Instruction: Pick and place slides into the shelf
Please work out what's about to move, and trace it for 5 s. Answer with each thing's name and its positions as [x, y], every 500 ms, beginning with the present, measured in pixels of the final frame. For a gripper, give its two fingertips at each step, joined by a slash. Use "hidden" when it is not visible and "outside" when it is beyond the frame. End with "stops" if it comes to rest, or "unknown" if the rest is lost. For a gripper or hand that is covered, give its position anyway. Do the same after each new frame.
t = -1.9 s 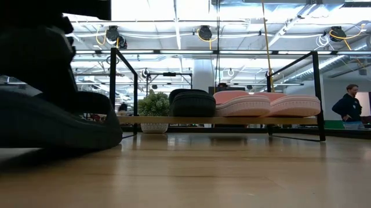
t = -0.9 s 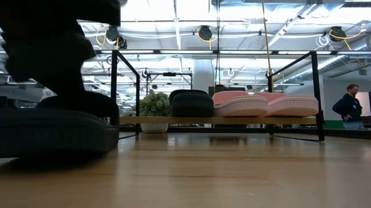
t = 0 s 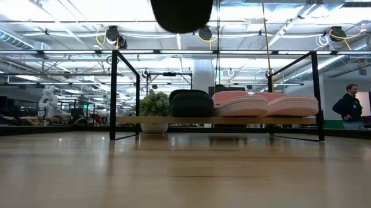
black slide sandal: [181, 0] [179, 13] [155, 35] [143, 63] [147, 77] [147, 88] [146, 94] [146, 98] [146, 102] stops
robot's left gripper: outside [182, 16]/[182, 16] [155, 37]/[155, 37] [152, 58]/[152, 58] [153, 75]/[153, 75] [155, 83]/[155, 83] [154, 90]/[154, 90] [153, 95]/[153, 96] [151, 96]/[151, 99] [147, 95]/[147, 100] [147, 91]/[147, 97]

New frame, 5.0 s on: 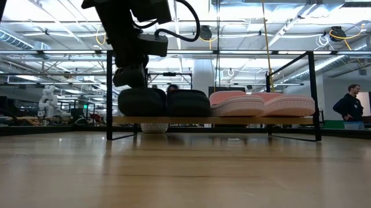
robot's left gripper: [147, 91]/[147, 97] [146, 91]/[145, 97] [145, 93]/[145, 99] [146, 90]/[146, 96] [154, 79]/[155, 84] [166, 7]/[169, 5] outside outside [67, 6]/outside [70, 21]/[71, 9] [103, 40]/[105, 28]

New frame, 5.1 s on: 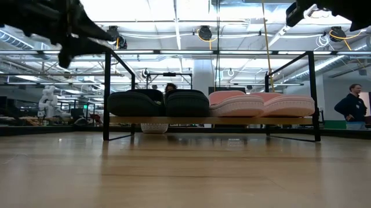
robot's left gripper: [113, 48]/[115, 37] [95, 36]/[96, 27] [88, 58]/[89, 50] [86, 71]/[86, 63] [83, 78]/[83, 71] stops
robot's right gripper: outside outside outside outside [304, 2]/[295, 13] [295, 17]/[288, 26] [295, 20]/[289, 29] stops

